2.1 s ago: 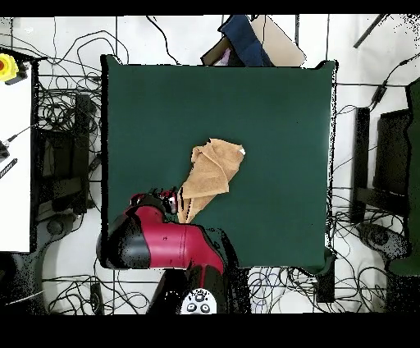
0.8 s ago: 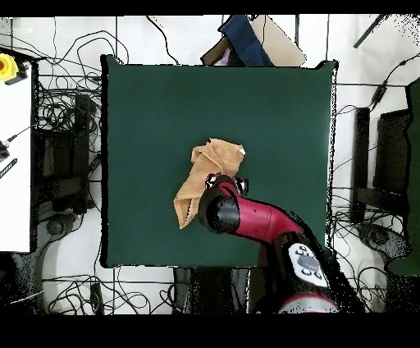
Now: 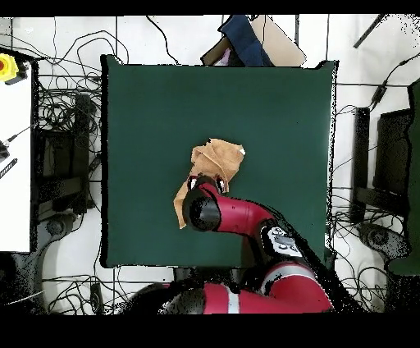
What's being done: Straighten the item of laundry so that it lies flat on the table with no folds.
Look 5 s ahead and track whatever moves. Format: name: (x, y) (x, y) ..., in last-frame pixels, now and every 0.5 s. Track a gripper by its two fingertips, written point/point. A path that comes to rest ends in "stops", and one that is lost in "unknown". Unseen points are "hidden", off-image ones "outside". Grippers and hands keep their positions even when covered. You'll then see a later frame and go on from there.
tan towel: (207, 177) (207, 177) (207, 177) (207, 177) (207, 177) (207, 178) (204, 180) (200, 179) (191, 177) (184, 177) (184, 176)
gripper: (201, 174)/(213, 174) (199, 172)/(211, 172) (205, 167)/(217, 167) (226, 166)/(238, 166) (232, 168)/(243, 169) (209, 179)/(220, 179) (197, 182)/(207, 182) (181, 177)/(192, 176) (149, 171)/(160, 171) (148, 178)/(160, 179) (162, 176)/(174, 177)

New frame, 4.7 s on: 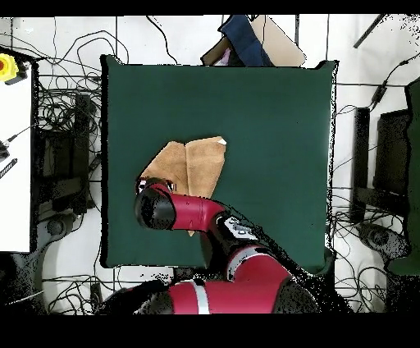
gripper: (148, 178)/(160, 179) (162, 176)/(174, 177) (163, 176)/(175, 178) (171, 179)/(182, 181) (184, 174)/(195, 176) (195, 182)/(205, 184) (195, 197)/(206, 199) (184, 209)/(195, 209) (174, 215)/(185, 214) (173, 208)/(183, 208) (184, 204)/(194, 205)

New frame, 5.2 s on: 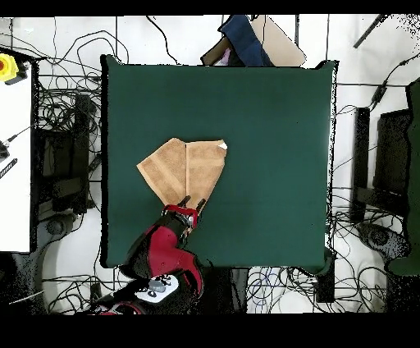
gripper: (191, 197)/(202, 199) (192, 192)/(202, 194) (189, 173)/(200, 176) (180, 148)/(191, 150) (167, 138)/(177, 140) (167, 139)/(177, 141) (176, 138)/(186, 139) (186, 137)/(196, 138) (197, 136)/(207, 136) (194, 143)/(205, 143) (181, 151)/(191, 152)

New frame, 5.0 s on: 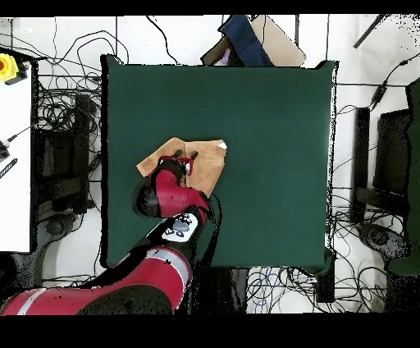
gripper: (181, 151)/(192, 152) (174, 155)/(185, 155) (168, 157)/(178, 157) (175, 156)/(185, 156) (186, 153)/(196, 154) (197, 154)/(208, 155) (195, 151)/(205, 152) (180, 156)/(191, 157) (173, 160)/(183, 161) (178, 153)/(188, 153) (178, 153)/(188, 154)

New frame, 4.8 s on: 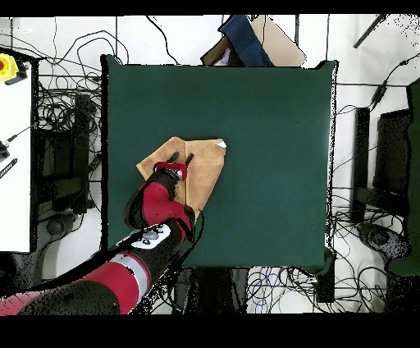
tan towel: (184, 177) (184, 177) (184, 177) (184, 177) (184, 177) (184, 177) (185, 176) (183, 176) (181, 176) (180, 181) (179, 185)
gripper: (178, 153)/(189, 153) (178, 152)/(188, 153) (184, 151)/(194, 152) (190, 150)/(200, 151) (199, 149)/(209, 150) (199, 145)/(210, 146) (202, 152)/(213, 153) (203, 149)/(203, 149) (199, 148)/(199, 148) (195, 158)/(195, 158) (202, 170)/(202, 170)

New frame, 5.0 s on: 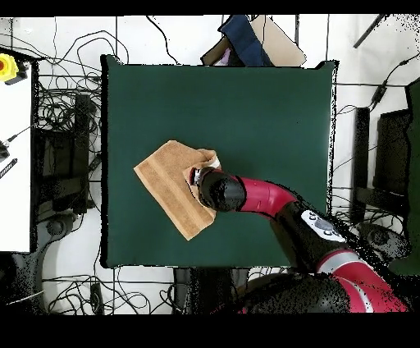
gripper: (200, 172)/(200, 172) (189, 178)/(189, 178) (179, 172)/(179, 172) (184, 172)/(184, 172) (183, 182)/(183, 182) (199, 191)/(199, 191) (204, 184)/(204, 184) (202, 193)/(202, 193) (205, 193)/(205, 193) (211, 189)/(211, 189) (219, 187)/(219, 187)

